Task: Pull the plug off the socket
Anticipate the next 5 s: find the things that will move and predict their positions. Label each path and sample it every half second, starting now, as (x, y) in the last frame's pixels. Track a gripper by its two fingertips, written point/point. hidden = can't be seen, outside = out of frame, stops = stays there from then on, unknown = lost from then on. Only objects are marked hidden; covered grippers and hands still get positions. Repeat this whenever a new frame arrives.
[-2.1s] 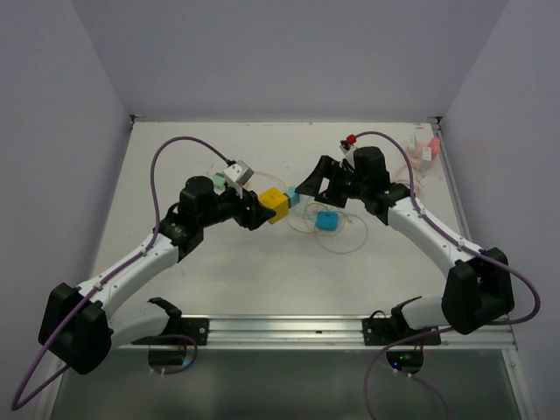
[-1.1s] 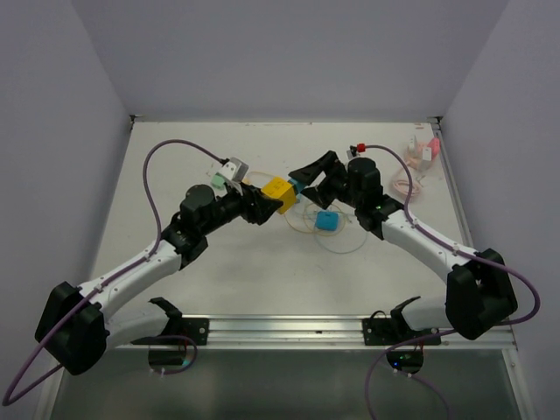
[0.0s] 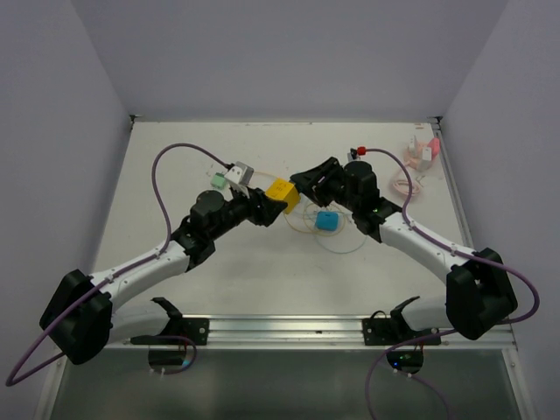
yellow cube socket: (283, 196) (277, 212) (265, 215) (234, 209) (219, 205) (214, 200) (216, 190) stops
teal plug: (299, 185) (304, 181) (318, 177) (328, 205) (343, 232) (333, 236) (292, 213) (266, 192) (263, 190) (263, 190) (256, 184)
light blue charger with cable: (294, 194) (294, 194) (294, 194) (294, 194) (294, 194) (294, 194) hidden hidden hidden (284, 165) hidden
bright blue adapter: (326, 220) (326, 220) (326, 220) (326, 220) (326, 220) (325, 217) (317, 206) (293, 200) (291, 199) (291, 199) hidden
robot's left gripper: (272, 195)/(286, 203) (266, 210)/(280, 217) (258, 219)/(273, 224) (219, 210)/(237, 208) (208, 204)/(225, 200) (198, 207)/(222, 203) (193, 204)/(221, 200) (181, 205)/(210, 201) (178, 201)/(208, 198) stops
robot's right gripper: (294, 177)/(300, 185) (303, 173)/(308, 182) (312, 161)/(320, 170) (318, 208)/(329, 211) (339, 230)/(351, 230) (333, 237)/(345, 236) (284, 211)/(296, 210) (255, 190)/(273, 187) (280, 200)/(299, 194) (298, 229)/(310, 225) (282, 208)/(291, 205)

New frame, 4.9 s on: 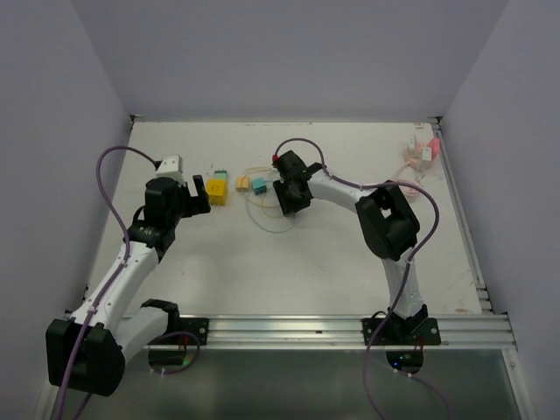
teal plug: (259, 186) (239, 171) stops
orange charger with cable: (242, 184) (225, 173) stops
round pink socket with cord: (421, 157) (421, 157) (421, 157) (421, 157) (421, 157) (412, 167) (347, 195) (294, 227) (282, 236) stops
pink plug: (433, 147) (433, 147) (433, 147) (433, 147) (433, 147) (425, 157) (348, 183) (293, 210) (283, 219) stops
white charger plug: (413, 145) (413, 145) (413, 145) hidden hidden hidden hidden (294, 231) stops
white adapter plug: (425, 157) (425, 157) (425, 157) hidden hidden hidden hidden (276, 237) stops
robot's left gripper: (176, 199)/(206, 195) (176, 198)/(206, 195) (177, 198)/(207, 194) (179, 196)/(210, 194) (180, 195)/(210, 194) (180, 195)/(211, 194) (181, 195)/(211, 194) (189, 199)/(218, 198) (219, 209)/(246, 215) (239, 220)/(263, 225) (256, 220)/(270, 220)
robot's right gripper: (286, 213)/(295, 210) (259, 186)/(272, 182) (289, 164)/(310, 159) (379, 163)/(397, 167) (385, 187)/(397, 190) (385, 196)/(387, 196) (312, 231)/(314, 230) (312, 275)/(318, 270) (300, 260)/(311, 250) (299, 234)/(310, 226) (297, 234)/(306, 225)

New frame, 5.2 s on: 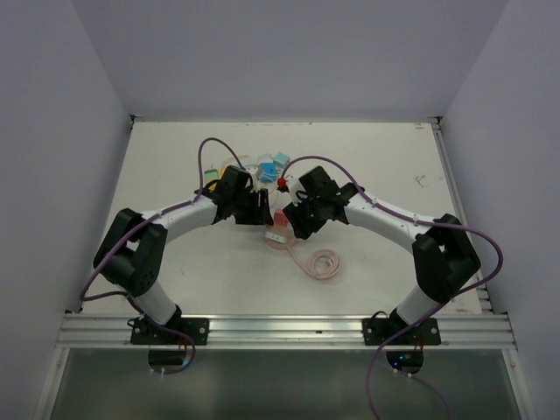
robot's left gripper: (259, 223)/(273, 223) (267, 227)/(276, 228) (267, 225)/(274, 225) (269, 225)/(275, 224) (266, 226)/(269, 226) (253, 228)/(270, 228) (254, 223)/(279, 223) (262, 228)/(282, 228) (266, 229)/(282, 229) stops
robot's right gripper: (296, 235)/(305, 226) (295, 236)/(302, 229) (295, 236)/(301, 229) (294, 232)/(300, 225) (286, 225)/(292, 218) (297, 240)/(303, 234) (295, 238)/(301, 232) (295, 238)/(301, 232) (293, 237)/(300, 231) (294, 242)/(300, 236) (295, 241)/(301, 236)

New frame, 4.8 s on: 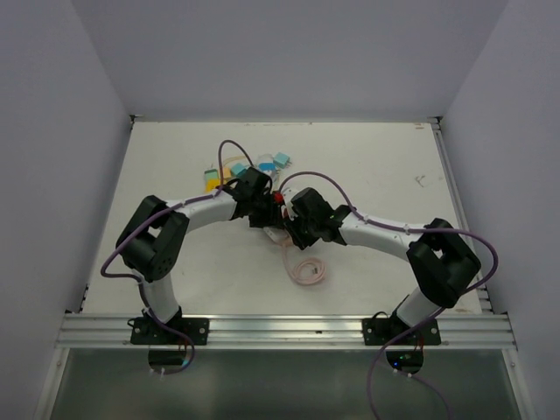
round pink socket with cord: (283, 231) (286, 231) (288, 231) (291, 231) (293, 232) stops
pink plug: (290, 215) (292, 215) (295, 216) (299, 217) (302, 218) hidden hidden hidden hidden hidden hidden
white adapter plug: (274, 234) (276, 233) (279, 232) (281, 232) (284, 233) stops
robot's left gripper: (269, 228)/(282, 227) (271, 228)/(284, 228) (274, 228)/(286, 227) (278, 229)/(290, 228) stops
robot's right gripper: (295, 241)/(301, 236) (297, 241)/(303, 235) (298, 239)/(305, 234) (301, 239)/(307, 233) (303, 238)/(310, 232) (301, 243)/(311, 236) (292, 235)/(305, 225) stops

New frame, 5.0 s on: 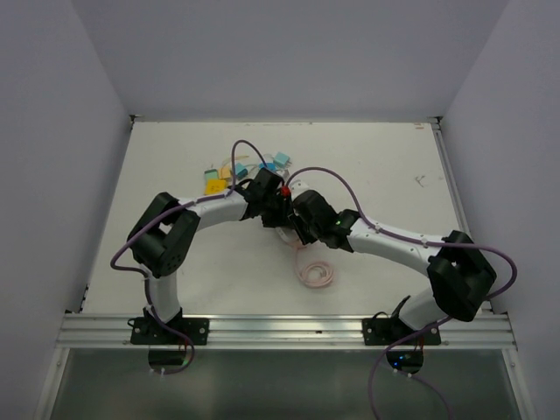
pink plug: hidden (307, 220) (307, 219) (303, 218) (301, 218) (301, 218) (301, 218) (300, 218) (299, 218) (299, 216) (299, 209)
white charger plug: hidden hidden (347, 213) (320, 208) (316, 199) hidden hidden hidden hidden hidden hidden
robot's right gripper: (300, 231)/(307, 226) (288, 202)/(296, 197) (343, 202)/(352, 202) (319, 196)/(325, 198) (314, 188)/(328, 193) (308, 191)/(326, 189) (292, 216)/(306, 209) (297, 216)/(301, 213) (297, 216)/(301, 214) (297, 217)/(300, 214) (293, 200)/(297, 198)

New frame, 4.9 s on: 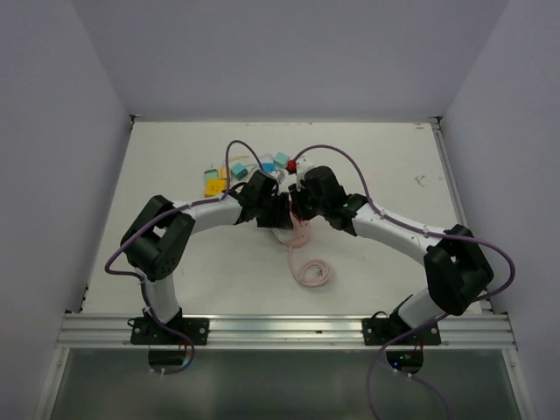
round pink socket with cord: (295, 232) (296, 231) (296, 231) (296, 231) (296, 231) (296, 231) (296, 231) (293, 232) (291, 234) (288, 232) (281, 224)
pink plug: (298, 211) (303, 195) (340, 198) (344, 205) (344, 206) (344, 207) hidden hidden hidden hidden hidden
white adapter plug: (283, 234) (283, 234) (283, 234) (283, 234) (283, 232) (283, 232) (283, 232) (287, 231) (289, 230) (286, 227) (276, 220)
robot's left gripper: (276, 229)/(289, 229) (276, 229)/(289, 229) (275, 228)/(290, 228) (270, 224)/(291, 226) (261, 212)/(287, 215) (255, 211)/(282, 211) (270, 233)/(290, 231) (280, 233)/(294, 231) (283, 234)/(293, 233) (283, 227)/(292, 227) (262, 215)/(281, 216)
robot's right gripper: (294, 207)/(297, 205) (303, 191)/(307, 189) (342, 193)/(345, 194) (342, 195)/(354, 202) (337, 198)/(355, 202) (298, 212)/(315, 208) (295, 224)/(308, 220) (298, 221)/(305, 219) (295, 223)/(303, 221) (298, 229)/(306, 227) (299, 232)/(308, 232)

